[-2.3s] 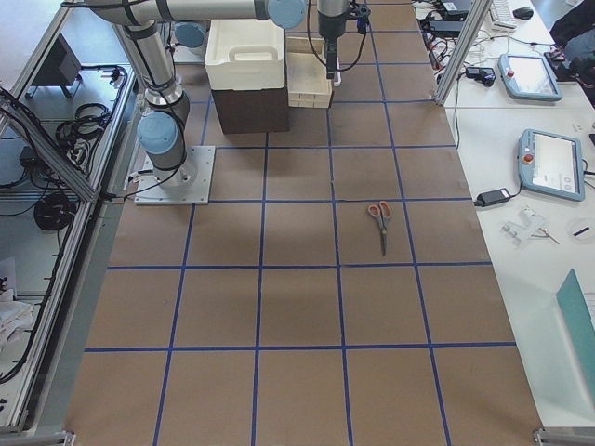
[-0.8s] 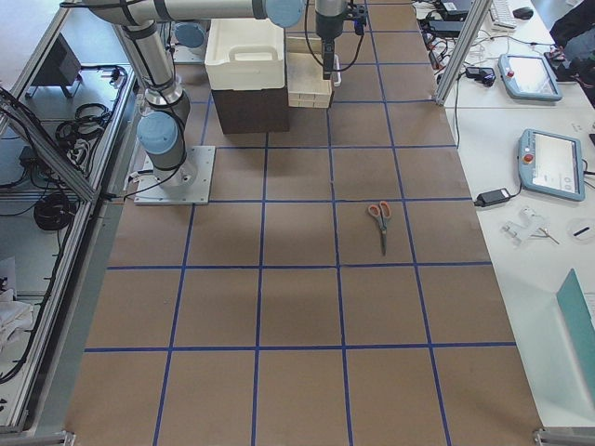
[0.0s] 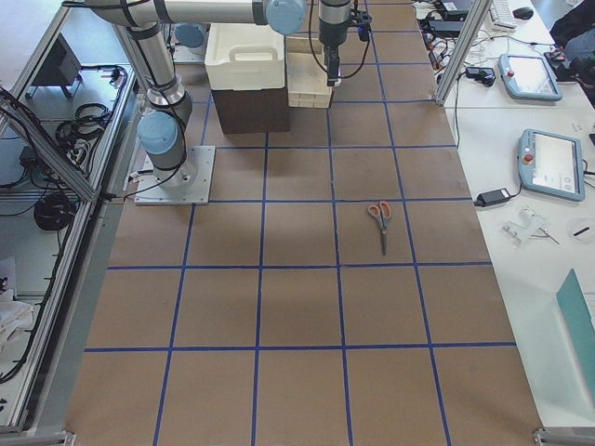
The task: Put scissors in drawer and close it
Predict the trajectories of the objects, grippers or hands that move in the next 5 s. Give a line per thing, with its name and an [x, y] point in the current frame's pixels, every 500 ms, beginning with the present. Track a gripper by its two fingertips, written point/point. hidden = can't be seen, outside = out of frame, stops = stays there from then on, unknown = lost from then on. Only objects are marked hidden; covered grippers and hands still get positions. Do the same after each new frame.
robot's right gripper: [328, 66]/[330, 85] [330, 73]/[337, 93] [333, 91]/[348, 110] [343, 132]/[367, 147] [351, 162]/[377, 174] [359, 187]/[385, 197] [362, 204]/[389, 210] [364, 218]/[391, 220] [364, 223]/[390, 225] [365, 225]/[390, 227] [368, 227]/[387, 228]

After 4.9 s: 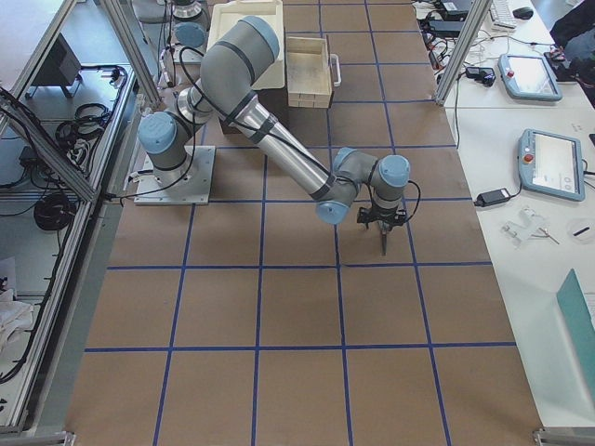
orange-handled scissors: [381, 223] [381, 223] [383, 206] [381, 180] [364, 130] [347, 80] [333, 59] [323, 58] [315, 62] [309, 66] [308, 68]
robot's right gripper: [367, 227]/[388, 228] [373, 228]/[383, 229] [377, 221]/[388, 222] [375, 186]/[386, 187] [362, 129]/[372, 129] [339, 82]/[349, 82] [324, 65]/[333, 65] [312, 60]/[320, 61] [304, 66]/[313, 68] [302, 69]/[311, 71] [303, 66]/[315, 68]

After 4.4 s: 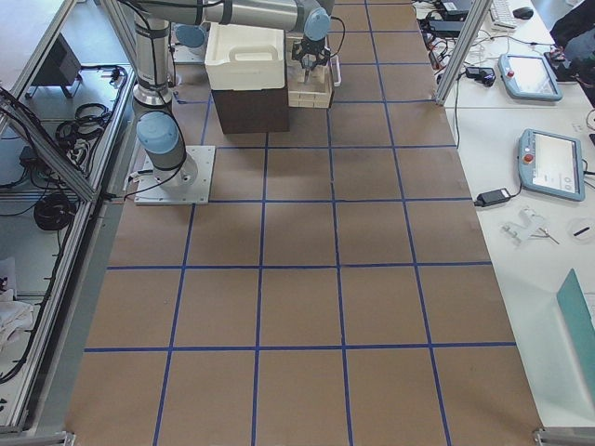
robot's left gripper: outside outside outside outside [342, 9]/[347, 21] [350, 37]/[358, 50] [344, 54]/[351, 67] [337, 53]/[344, 67] [334, 49]/[340, 64] stops
robot's right gripper: [303, 69]/[311, 71] [302, 68]/[313, 70] [311, 51]/[330, 58] [334, 54]/[346, 71] [340, 66]/[347, 84] [340, 65]/[344, 82] [338, 63]/[341, 81] [331, 61]/[334, 79] stops

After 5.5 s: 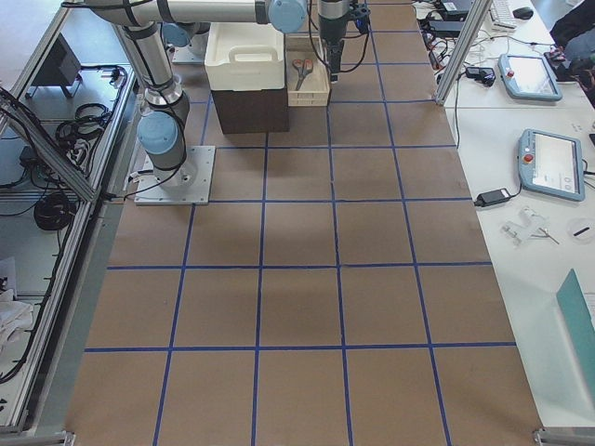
orange-handled scissors: [302, 72] [298, 70] [295, 69] [293, 70] stops
wooden drawer with white handle: [306, 71] [302, 69] [298, 68] [296, 69] [297, 70] [297, 71] [297, 71] [297, 71] [297, 71] [295, 70] [292, 70]
robot's left gripper: [326, 46]/[332, 61] [320, 43]/[326, 59] [314, 43]/[321, 59] [313, 42]/[321, 58] [317, 41]/[325, 56] [327, 43]/[336, 58] [328, 50]/[336, 65] [324, 51]/[332, 66] [320, 50]/[329, 65] [317, 49]/[327, 64] [314, 47]/[324, 63]

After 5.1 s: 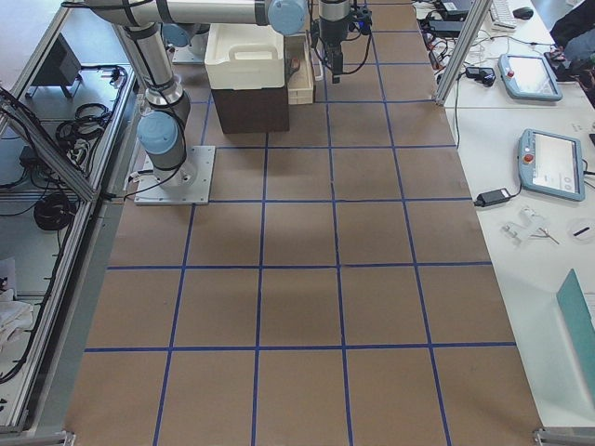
wooden drawer with white handle: [292, 70] [289, 70] [285, 70] [280, 71] [273, 71] [268, 71] stops
robot's left gripper: [313, 47]/[323, 63] [310, 47]/[320, 62] [306, 46]/[316, 62] [300, 45]/[310, 61] [294, 46]/[305, 62] [288, 47]/[301, 63] [285, 49]/[299, 65] [290, 43]/[302, 59] [315, 27]/[322, 41] outside/[335, 7] outside

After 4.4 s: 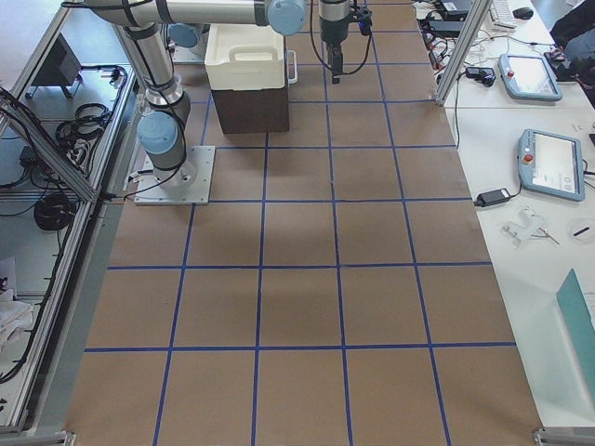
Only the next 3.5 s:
robot's left gripper: [330, 2]/[334, 14] outside outside stops

